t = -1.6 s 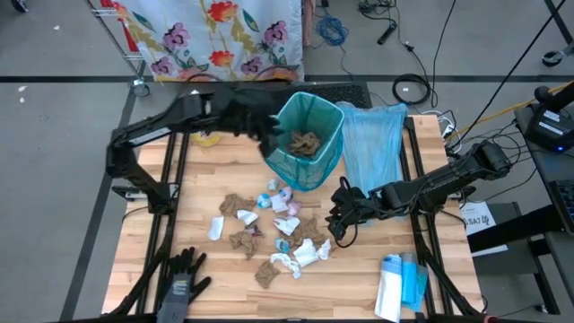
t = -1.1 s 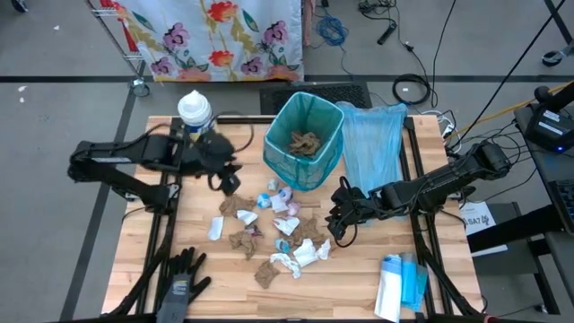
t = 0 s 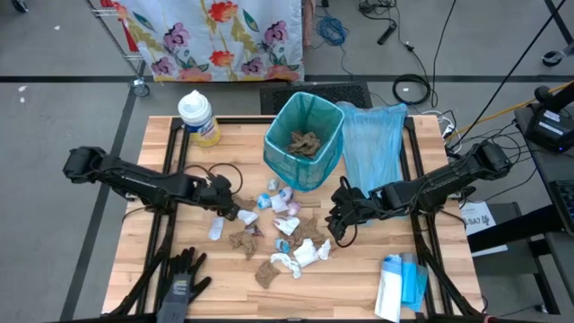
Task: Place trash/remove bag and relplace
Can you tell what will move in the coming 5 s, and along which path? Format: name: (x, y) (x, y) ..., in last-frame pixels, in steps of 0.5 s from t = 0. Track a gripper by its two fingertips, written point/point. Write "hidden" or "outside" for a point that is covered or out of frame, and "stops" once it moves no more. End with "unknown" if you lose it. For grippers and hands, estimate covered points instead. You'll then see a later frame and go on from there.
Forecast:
small crumpled brown paper: (236, 205) (237, 205) (238, 193) (243, 158) (272, 114) (309, 121) (305, 140) stops
robot's left gripper: (229, 201)/(234, 205) (233, 207)/(235, 208) (233, 200)/(234, 200) (234, 156)/(234, 156) (270, 111)/(270, 111) (294, 113)/(297, 118) (268, 115)/(273, 123) (232, 140)/(238, 147) (233, 179)/(239, 184) (231, 187)/(236, 192) (231, 188)/(236, 192)
robot's right gripper: (326, 218)/(330, 213) (325, 218)/(330, 213) (330, 222)/(334, 216) (334, 229)/(337, 224) (332, 228)/(336, 223) (332, 228)/(336, 223) (332, 228)/(336, 223) (332, 228)/(336, 223) (332, 228)/(335, 224) (329, 231)/(331, 225) (326, 236)/(327, 228)

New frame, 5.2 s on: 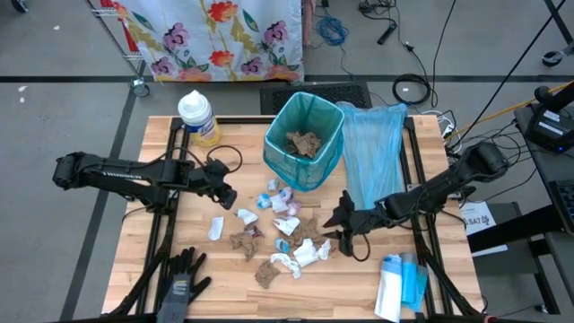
large crumpled brown paper: (304, 232) (304, 232) (305, 229) (314, 221) (335, 206) (332, 162) (310, 115) (300, 134) (300, 141) stops
flat white tissue: (286, 225) (286, 225) (295, 221) (307, 216) (324, 211) stops
folded white napkin: (306, 253) (306, 253) (308, 249) (310, 245) (315, 241) stops
robot's right gripper: (323, 235)/(324, 227) (307, 229)/(308, 221) (308, 232)/(309, 227) (327, 230)/(327, 230) (348, 214)/(348, 214) (358, 167)/(358, 167) (318, 123)/(318, 123) (312, 120)/(319, 115) (333, 139)/(341, 132) (343, 195)/(351, 190) (333, 210)/(341, 206)

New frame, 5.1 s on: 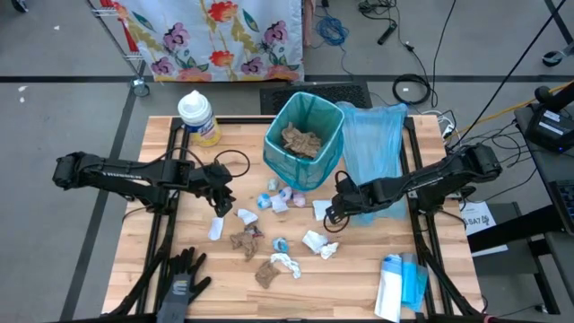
flat white tissue: (326, 210) (326, 210) (326, 211) (338, 199) (347, 150) (315, 122) (301, 135) (296, 147) stops
robot's right gripper: (336, 208)/(343, 204) (331, 203)/(338, 199) (333, 208)/(334, 208) (350, 198)/(350, 198) (365, 143)/(365, 143) (329, 119)/(329, 119) (311, 120)/(315, 116) (339, 132)/(346, 127) (350, 173)/(357, 168) (343, 212)/(350, 208) (336, 235)/(341, 230)

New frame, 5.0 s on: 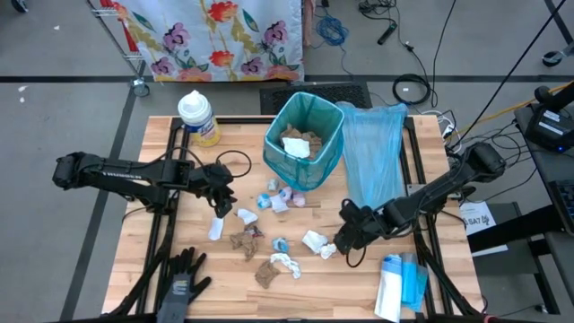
small white paper wad: (328, 250) (328, 250) (333, 245) (337, 195) (333, 141) (308, 124) (318, 135) stops
folded white napkin: (315, 241) (315, 241) (309, 234) stops
robot's left gripper: (233, 193)/(236, 200) (233, 193)/(237, 200) (234, 193)/(237, 200) (234, 193)/(237, 200) (238, 192)/(241, 199) (238, 192)/(241, 199) (234, 194)/(238, 200) (230, 199)/(234, 205) (224, 211)/(230, 214) (215, 221)/(222, 222) (209, 223)/(217, 224)
robot's right gripper: (336, 235)/(341, 230) (333, 248)/(336, 240) (335, 246)/(336, 245) (360, 205)/(360, 205) (341, 142)/(341, 142) (312, 127)/(314, 126) (327, 137)/(332, 133) (353, 176)/(358, 171) (338, 212)/(342, 208) (336, 223)/(339, 219) (339, 230)/(341, 226)

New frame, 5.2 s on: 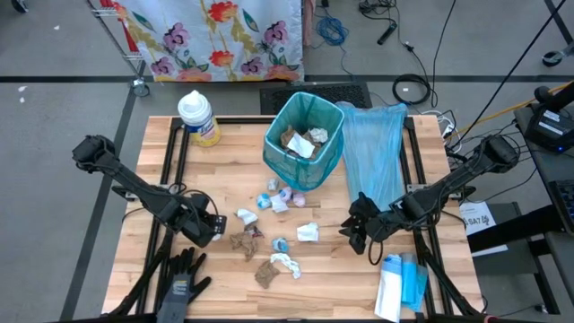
robot's left gripper: (208, 223)/(216, 224) (210, 221)/(211, 221) (214, 224)/(214, 224) (216, 223)/(216, 223) (216, 222)/(216, 222) (217, 221)/(217, 221) (219, 194)/(219, 194) (232, 133)/(232, 133) (218, 153)/(223, 155) (222, 203)/(229, 206) (223, 224)/(230, 226)

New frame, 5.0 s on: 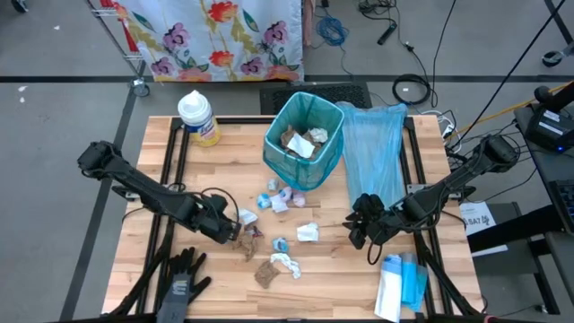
narrow white paper piece: hidden hidden hidden (255, 136) (283, 141) (294, 143) stops
robot's left gripper: (223, 224)/(230, 226) (226, 230)/(226, 231) (231, 198)/(231, 198) (258, 129)/(258, 129) (298, 113)/(300, 115) (282, 121)/(286, 127) (238, 160)/(242, 166) (252, 193)/(256, 198) (264, 199)/(267, 205) (266, 202)/(266, 203) (255, 202)/(255, 202)
robot's right gripper: (343, 223)/(346, 219) (344, 223)/(346, 218) (343, 226)/(346, 221) (334, 234)/(336, 230) (330, 226)/(332, 223) (330, 227)/(332, 224) (332, 232)/(333, 229) stops

